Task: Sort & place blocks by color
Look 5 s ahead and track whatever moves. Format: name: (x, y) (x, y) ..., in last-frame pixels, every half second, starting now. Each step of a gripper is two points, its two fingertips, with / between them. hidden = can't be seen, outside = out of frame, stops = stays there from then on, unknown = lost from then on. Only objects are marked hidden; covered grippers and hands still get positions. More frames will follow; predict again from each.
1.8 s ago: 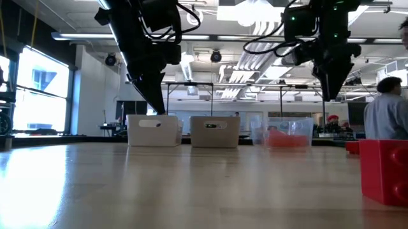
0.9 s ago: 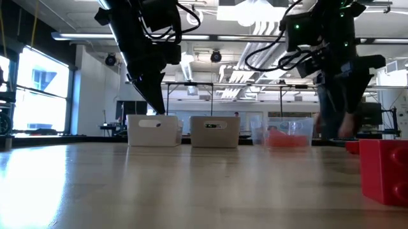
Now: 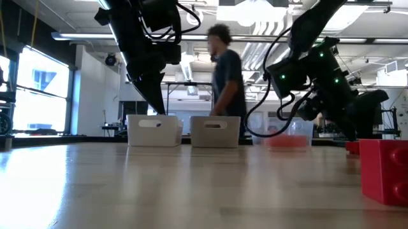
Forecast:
small red block: (356, 148) (356, 148) (356, 147) (316, 116) (275, 86) (256, 65) (238, 44) (225, 36) (214, 55) (185, 88) (165, 105)
robot's left gripper: (161, 112)/(163, 114) (161, 112)/(163, 114) (161, 112)/(163, 114) (173, 108)/(175, 108) (193, 96)/(197, 93) (223, 65)/(226, 57) (233, 45)/(237, 35) (233, 42)/(237, 36) (219, 65)/(222, 63) (182, 96)/(186, 97) (163, 110)/(169, 111)
robot's right gripper: (371, 143)/(356, 140) (365, 150)/(352, 147) (363, 148)/(357, 147) (315, 121)/(313, 122) (270, 77)/(269, 80) (243, 35)/(241, 40) (233, 19)/(231, 24) (228, 16)/(227, 22) (232, 25)/(230, 40) (243, 28)/(239, 46) (255, 26)/(247, 45)

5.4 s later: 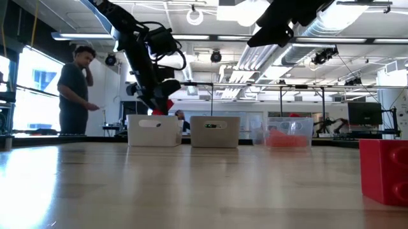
rectangular red block: (393, 172) (393, 172) (393, 172) (393, 172) (393, 172) (393, 172) (393, 172) (377, 161) (352, 141) (305, 123) (253, 104)
robot's left gripper: (160, 114)/(166, 115) (158, 115)/(166, 117) (156, 119)/(165, 119) (153, 95)/(161, 94) (142, 89)/(150, 87) (142, 89)/(150, 87) (142, 89)/(150, 87) (142, 89)/(150, 87) (142, 89)/(150, 87) (144, 88)/(151, 87) (147, 87)/(150, 87)
robot's right gripper: (259, 26)/(250, 44) (265, 18)/(255, 38) outside/(255, 16) outside outside/(278, 27) (365, 36)/(326, 68) outside/(392, 114) outside outside/(403, 177) (254, 120)/(253, 122) (205, 104)/(206, 105)

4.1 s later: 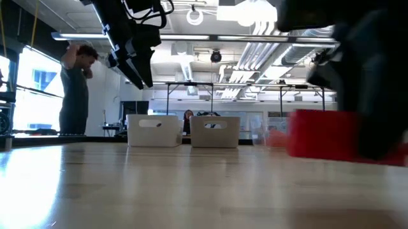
rectangular red block: (347, 137) (295, 119) (243, 101) (191, 82) (182, 67) (173, 58) (175, 59) (164, 76) (154, 89) (154, 106) hidden
robot's left gripper: (142, 89)/(150, 87) (144, 88)/(150, 87) (147, 87)/(149, 88) (161, 78)/(158, 73) (163, 69)/(156, 62) (177, 59)/(173, 52) (175, 58)/(173, 56) (164, 74)/(163, 74) (155, 87)/(155, 88) (155, 103)/(157, 103) (154, 99)/(158, 98)
robot's right gripper: (372, 157)/(359, 157) (240, 120)/(241, 122) (203, 101)/(204, 102) (194, 89)/(194, 90) (184, 75)/(185, 76) (173, 63)/(175, 64) (173, 63)/(175, 65) (178, 69)/(183, 70) (179, 71)/(184, 71) stops

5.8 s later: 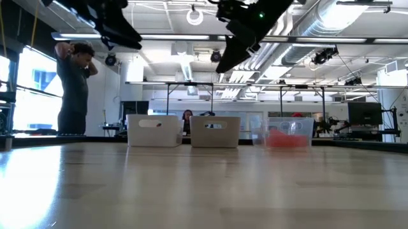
robot's left gripper: (143, 47)/(143, 41) (121, 52)/(119, 45) (108, 56)/(106, 49) (105, 60)/(101, 53) (106, 63)/(102, 57) (101, 76)/(98, 70) (101, 78)/(97, 72) (101, 78)/(97, 72) (102, 76)/(99, 69) (110, 65)/(107, 57) (112, 59)/(108, 52)
robot's right gripper: (218, 72)/(221, 72) (245, 76)/(248, 79) (276, 47)/(270, 58) (301, 42)/(292, 53) (318, 38)/(307, 48) (325, 42)/(313, 52) (327, 52)/(314, 62) (323, 67)/(312, 75) stops

